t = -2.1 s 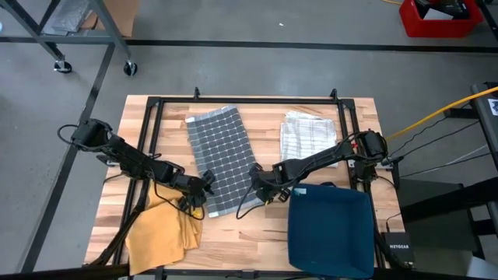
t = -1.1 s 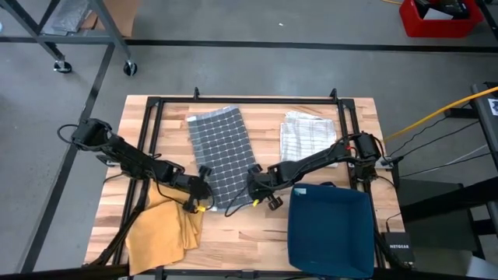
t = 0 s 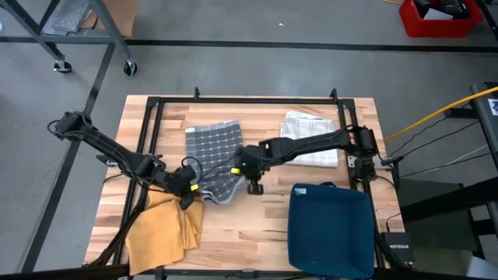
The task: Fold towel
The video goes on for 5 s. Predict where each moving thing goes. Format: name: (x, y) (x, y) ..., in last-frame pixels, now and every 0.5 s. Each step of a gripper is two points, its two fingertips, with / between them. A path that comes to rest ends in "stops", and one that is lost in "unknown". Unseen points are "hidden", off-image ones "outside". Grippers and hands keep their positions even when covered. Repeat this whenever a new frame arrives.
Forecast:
gray checkered towel: (216, 160) (213, 151) (209, 152) (205, 152) (201, 151) (198, 150) stops
robot's left gripper: (199, 195)/(199, 195) (195, 184)/(195, 184) (186, 180)/(186, 180) (180, 173)/(180, 173) (178, 171)/(179, 171) (174, 163)/(179, 161) (178, 150)/(181, 149) (189, 149)/(191, 149) stops
robot's right gripper: (245, 176)/(245, 176) (242, 160)/(242, 160) (239, 159)/(239, 157) (238, 157)/(240, 151) (238, 160)/(239, 154) (237, 167)/(238, 162) (235, 174)/(235, 168) (223, 173)/(223, 168) (220, 182)/(220, 177) (218, 158)/(221, 154) (213, 156)/(216, 152)

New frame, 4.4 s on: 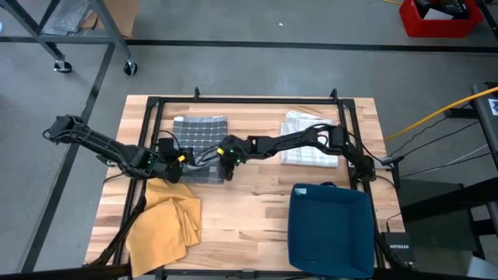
gray checkered towel: (198, 150) (198, 149) (198, 149) (201, 150) (213, 156) (221, 163) (223, 166) (224, 168) (225, 168) (218, 164) (217, 163)
robot's left gripper: (190, 149)/(193, 149) (190, 149)/(192, 149) (190, 149)/(193, 149) (190, 149)/(193, 149) (190, 150)/(193, 150) (196, 164)/(198, 166) (195, 169)/(199, 173) (201, 168)/(207, 173) (206, 170)/(206, 170) (196, 161)/(197, 162) (194, 153)/(198, 156)
robot's right gripper: (217, 165)/(219, 160) (218, 150)/(222, 146) (215, 167)/(217, 162) (219, 168)/(223, 165) (238, 179)/(242, 175) (242, 187)/(245, 182) (243, 194)/(246, 189) stops

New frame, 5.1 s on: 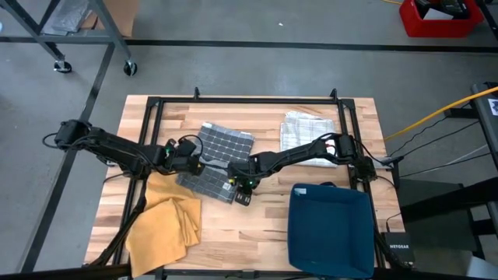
robot's left gripper: (193, 150)/(199, 154) (196, 145)/(201, 152) (196, 145)/(201, 152) (196, 145)/(201, 152) (196, 145)/(201, 152) (196, 146)/(201, 154) (198, 168)/(198, 177) (198, 174)/(197, 183) (218, 182)/(217, 190) (215, 179)/(215, 188) (196, 186)/(194, 195)
robot's right gripper: (241, 195)/(243, 190) (229, 198)/(228, 191) (227, 196)/(225, 189) (231, 201)/(229, 194) (232, 200)/(230, 194) (235, 197)/(235, 196) (241, 197)/(240, 196) (232, 198)/(232, 198) (231, 196)/(231, 195) (240, 196)/(240, 193) (237, 202)/(236, 191)

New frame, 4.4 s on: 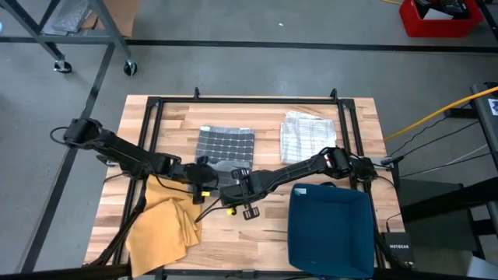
gray checkered towel: (223, 161) (223, 162) (223, 162) (223, 163) (226, 165) (229, 167) (231, 169) (234, 170) (237, 167) (237, 169) (235, 184)
robot's left gripper: (218, 180)/(218, 189) (197, 184)/(196, 193) (196, 186)/(194, 195) (195, 186)/(193, 195) (197, 187)/(196, 190) (198, 192)/(198, 192) (196, 201)/(196, 201) (202, 184)/(202, 184) (206, 167)/(206, 168) (205, 175)/(205, 175) (195, 212)/(195, 212)
robot's right gripper: (240, 195)/(240, 193) (238, 202)/(236, 191) (241, 202)/(241, 191) (240, 204)/(240, 193) (241, 202)/(240, 197) (244, 204)/(244, 203) (243, 209)/(243, 208) (250, 193)/(250, 192) (252, 178)/(253, 177) (255, 186)/(255, 186) (251, 221)/(251, 221)

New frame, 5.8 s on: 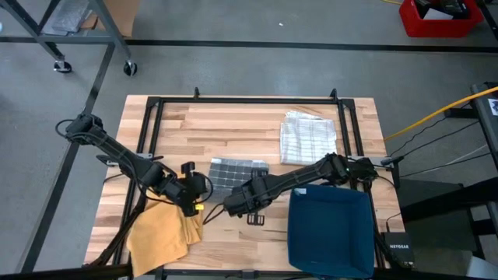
gray checkered towel: (237, 184) (238, 177) (239, 174) (240, 173) (241, 173) (241, 173) (238, 172) stops
robot's left gripper: (206, 190)/(206, 191) (210, 180)/(210, 181) (206, 156)/(208, 161) (198, 153)/(202, 158) (207, 165)/(209, 170) (219, 173)/(219, 177) (215, 177)/(215, 179) (211, 177)/(211, 178) (211, 176)/(211, 176) (211, 168)/(212, 170) (210, 164)/(211, 169)
robot's right gripper: (256, 197)/(256, 196) (253, 183)/(254, 180) (258, 174)/(258, 165) (264, 170)/(265, 160) (261, 174)/(262, 164) (250, 185)/(252, 175) (246, 185)/(247, 174) (259, 186)/(260, 176) (255, 180)/(256, 170) (254, 178)/(256, 168) (262, 156)/(266, 144)

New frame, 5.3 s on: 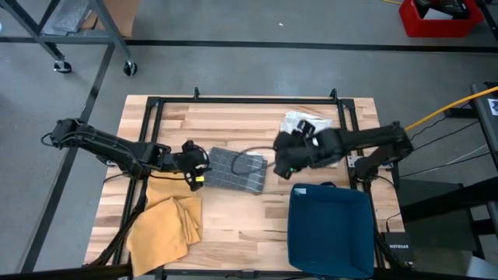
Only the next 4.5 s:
robot's left gripper: (210, 164)/(211, 169) (206, 160)/(208, 165) (199, 152)/(202, 155) (200, 158)/(203, 160) (205, 162)/(208, 164) (204, 162)/(208, 164) (209, 165)/(212, 167) (211, 165)/(214, 167) (214, 168)/(215, 169) (222, 165)/(222, 165)
robot's right gripper: (278, 152)/(284, 141) (262, 180)/(266, 171) (257, 180)/(264, 177) (261, 181)/(268, 181) (265, 178)/(273, 180) (264, 174)/(272, 177) (259, 183)/(267, 186) (254, 181)/(262, 185) (253, 175)/(258, 177) (253, 170)/(254, 170)

